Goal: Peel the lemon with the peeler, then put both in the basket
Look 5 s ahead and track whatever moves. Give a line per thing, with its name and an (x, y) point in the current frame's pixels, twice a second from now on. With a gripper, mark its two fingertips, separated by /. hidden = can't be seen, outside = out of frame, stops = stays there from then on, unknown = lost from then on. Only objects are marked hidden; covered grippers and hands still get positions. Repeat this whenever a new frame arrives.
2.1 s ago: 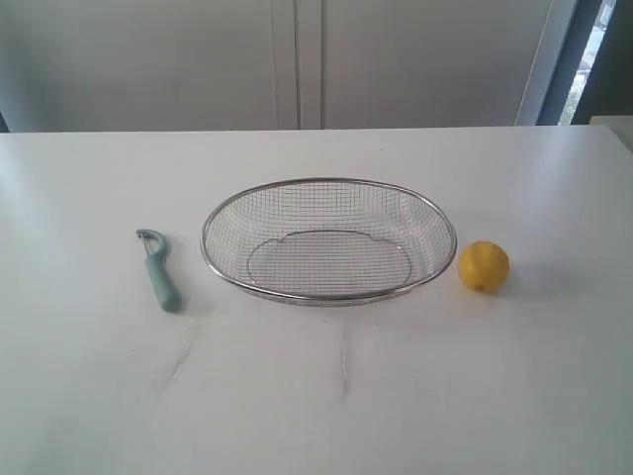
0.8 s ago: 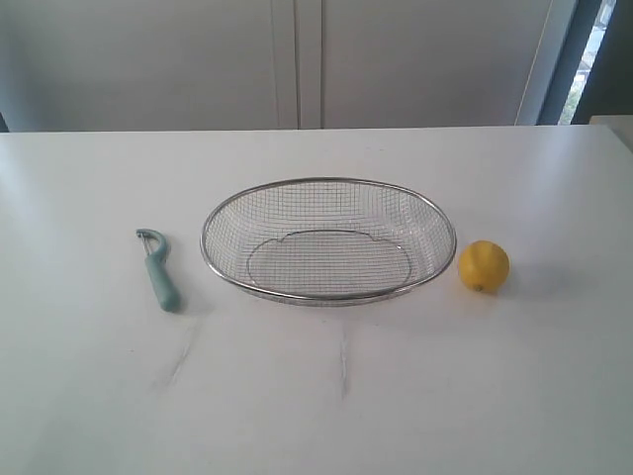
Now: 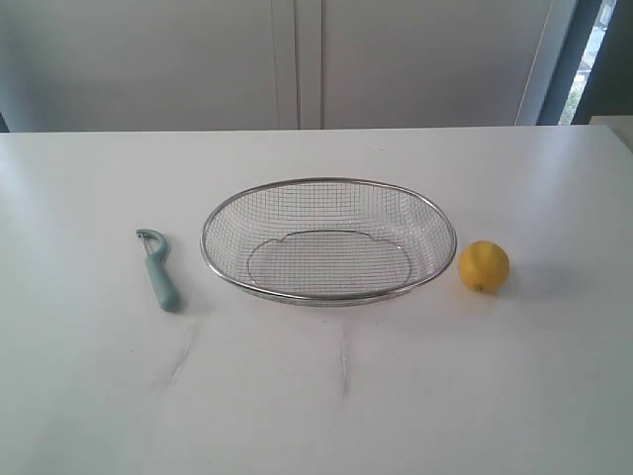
robot's right gripper: outside outside outside outside (580, 161)/(580, 161) (392, 150)/(392, 150) (190, 171)/(190, 171) (131, 225)/(131, 225) (133, 256)/(155, 241) (126, 277)/(163, 249) (133, 290)/(170, 263)

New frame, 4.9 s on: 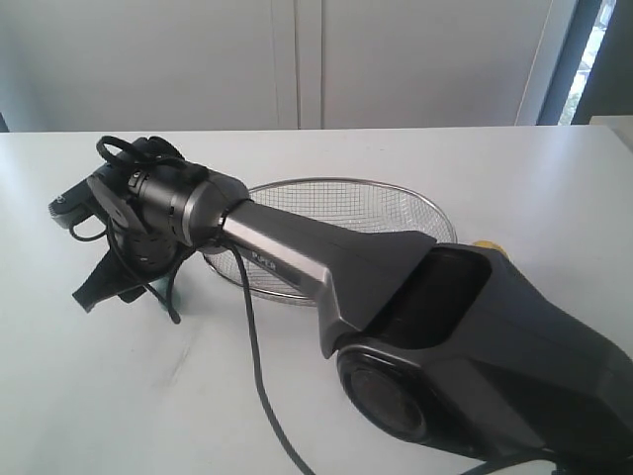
teal peeler: (158, 270) (158, 270) (158, 270) hidden (123, 222) (109, 160) (94, 109) (178, 107) (341, 160) (477, 220) (554, 229)
robot's right gripper: (132, 291)/(169, 263) (138, 287)/(176, 262) (141, 298)/(174, 276) (146, 299)/(174, 280) (130, 260)/(151, 248) (115, 165)/(139, 150) (99, 138)/(125, 120) (196, 126)/(219, 109) (363, 196)/(387, 181) (487, 267)/(517, 254) (565, 274)/(601, 264)

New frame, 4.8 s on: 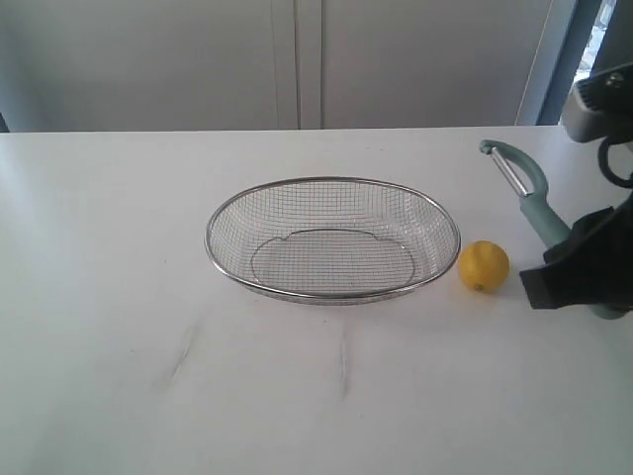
teal peeler: (551, 229) (558, 230) (565, 231) (565, 231) (565, 231) (566, 231) (566, 231) (567, 232) hidden hidden hidden
robot's left gripper: outside outside outside outside outside outside outside (136, 248)/(139, 250) (425, 275)/(428, 278) (508, 246)/(511, 249) (525, 220)/(552, 291)
robot's right gripper: (551, 271)/(586, 260) (567, 274)/(603, 263) (567, 274)/(603, 263) (567, 274)/(603, 263) (568, 275)/(604, 265) (568, 275)/(604, 265) (568, 275)/(604, 265) (568, 276)/(605, 266) outside outside outside

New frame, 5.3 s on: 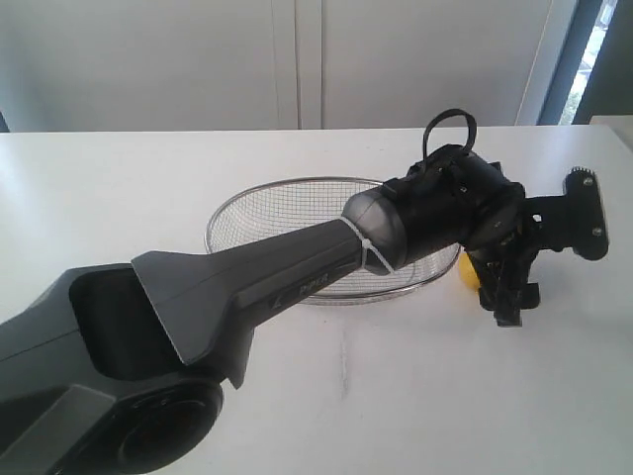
teal peeler: hidden hidden hidden hidden hidden hidden hidden hidden (541, 199) (391, 214) (324, 224)
yellow lemon: (484, 266) hidden hidden hidden (505, 237) (481, 219) (436, 185) (317, 214) (194, 274) (186, 289) (193, 278)
robot's left gripper: (511, 223)/(530, 298) (500, 238)/(517, 310) (491, 241)/(504, 298) (514, 251)/(527, 312) (504, 223)/(529, 286) (490, 203)/(513, 266) (474, 124)/(499, 181) (303, 195)/(305, 256) (192, 265)/(188, 351) (197, 255)/(207, 333) (198, 250)/(212, 327)
robot's right gripper: outside outside outside outside outside outside outside outside (500, 259)/(530, 244) (397, 251)/(422, 237) (330, 271)/(354, 251)

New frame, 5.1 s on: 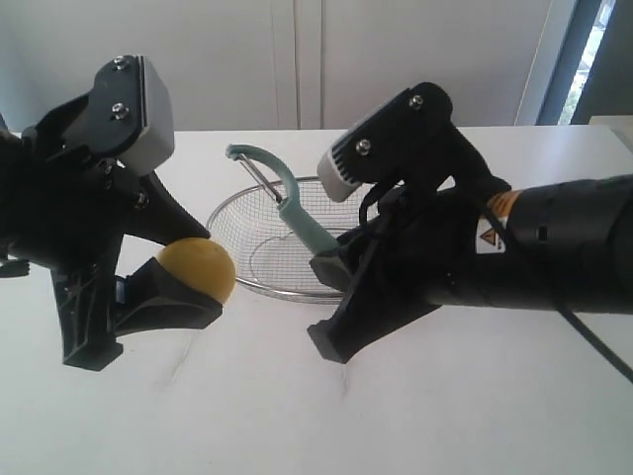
teal peeler: (306, 227) (303, 220) (280, 237) (277, 250) (355, 244) (433, 238) (361, 258) (291, 263) (283, 266) (276, 267) (288, 233)
yellow lemon: (195, 275) (197, 264) (194, 254) (192, 246) (191, 248) (190, 249) (192, 251) (196, 251) (199, 256) (203, 260) (203, 260)
robot's left gripper: (198, 243)/(217, 315) (194, 237)/(224, 299) (194, 227)/(228, 286) (183, 221)/(223, 273) (183, 227)/(225, 274) (183, 227)/(225, 274) (185, 234)/(228, 280) (188, 231)/(232, 275) (193, 244)/(236, 286) stops
robot's right gripper: (318, 275)/(342, 254) (310, 264)/(335, 244) (332, 228)/(353, 211) (277, 294)/(298, 273) (283, 288)/(304, 268) (429, 272)/(455, 260) (359, 285)/(381, 268) (299, 301)/(321, 283) (289, 308)/(311, 290) (285, 303)/(308, 285) (306, 275)/(331, 256)

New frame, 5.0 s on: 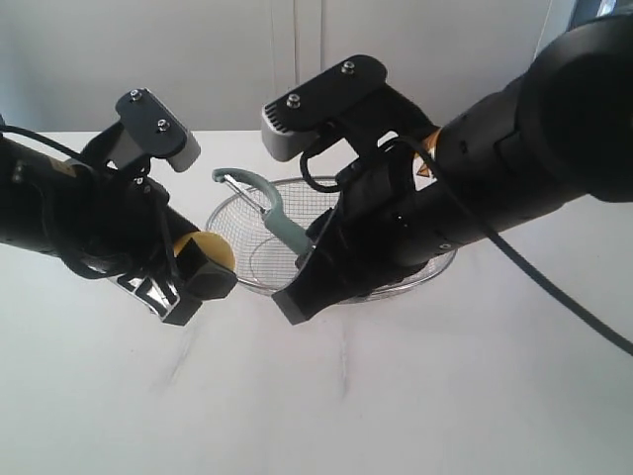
teal peeler: (288, 233) (310, 263) (279, 270) (269, 259) (278, 237) (318, 220) (321, 260) (282, 290) (271, 291) (272, 282) (272, 277)
robot's left gripper: (193, 242)/(236, 285) (202, 236)/(224, 300) (196, 225)/(234, 275) (199, 238)/(237, 286) (199, 238)/(238, 285) (199, 238)/(238, 285) (199, 238)/(238, 285) (199, 238)/(238, 285) (199, 238)/(238, 285) (199, 238)/(238, 285) (197, 232)/(236, 280)
robot's right gripper: (306, 275)/(331, 256) (304, 300)/(329, 286) (273, 305)/(299, 290) (273, 304)/(299, 290) (276, 271)/(304, 256) (344, 253)/(371, 234) (317, 301)/(342, 285) (282, 327)/(307, 311) (274, 326)/(299, 309) (273, 306)/(299, 290) (268, 309)/(294, 293)

